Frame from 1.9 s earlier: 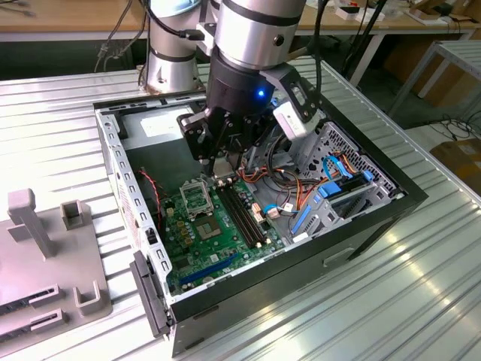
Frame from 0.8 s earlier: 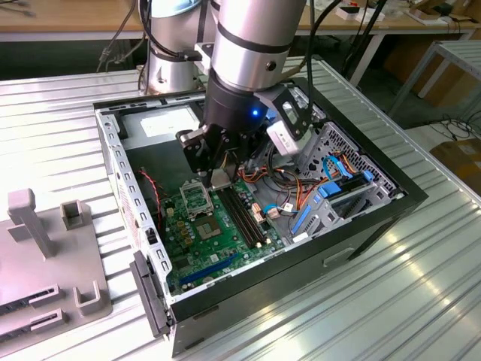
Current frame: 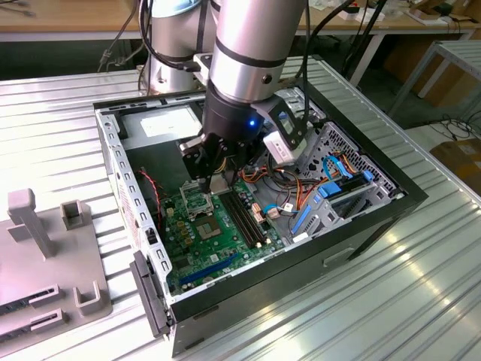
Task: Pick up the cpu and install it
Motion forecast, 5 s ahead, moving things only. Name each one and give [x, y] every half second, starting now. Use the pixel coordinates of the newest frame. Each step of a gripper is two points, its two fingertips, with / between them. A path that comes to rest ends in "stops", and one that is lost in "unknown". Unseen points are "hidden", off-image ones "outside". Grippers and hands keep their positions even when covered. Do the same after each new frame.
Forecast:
silver square CPU chip: [219, 183] [218, 187] [217, 192] [215, 196] [215, 199] [214, 202] [214, 202] [214, 202] [214, 205] [213, 209] [212, 214]
gripper: [226, 183]/[205, 189] [226, 187]/[205, 193] [225, 191]/[204, 197] [224, 195]/[203, 201] [223, 199]/[202, 205] [222, 201]/[202, 207] [222, 201]/[202, 207] [222, 201]/[202, 207] [222, 203]/[202, 209] [221, 208]/[202, 214] [220, 213]/[200, 219]

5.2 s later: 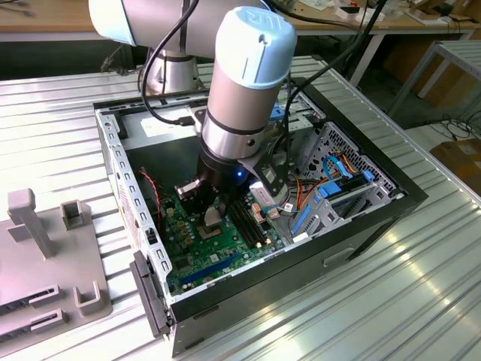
silver square CPU chip: [212, 216] [211, 219] [211, 221] [210, 223] [210, 223] stops
gripper: [219, 214]/[200, 221] [219, 217]/[200, 223] [218, 219]/[199, 226] [217, 221]/[198, 227] [217, 221]/[198, 228] stops

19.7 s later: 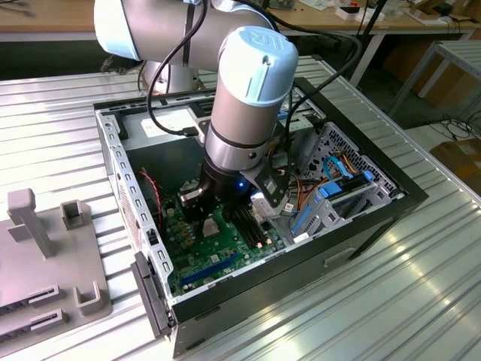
gripper: [224, 219]/[199, 228] [225, 217]/[200, 225] [225, 217]/[200, 225] [221, 218]/[203, 224] [214, 221]/[211, 222] [213, 221]/[212, 222] [212, 221]/[212, 221] [212, 221]/[212, 221] [214, 221]/[214, 221] [221, 218]/[221, 218] [222, 216]/[221, 216]

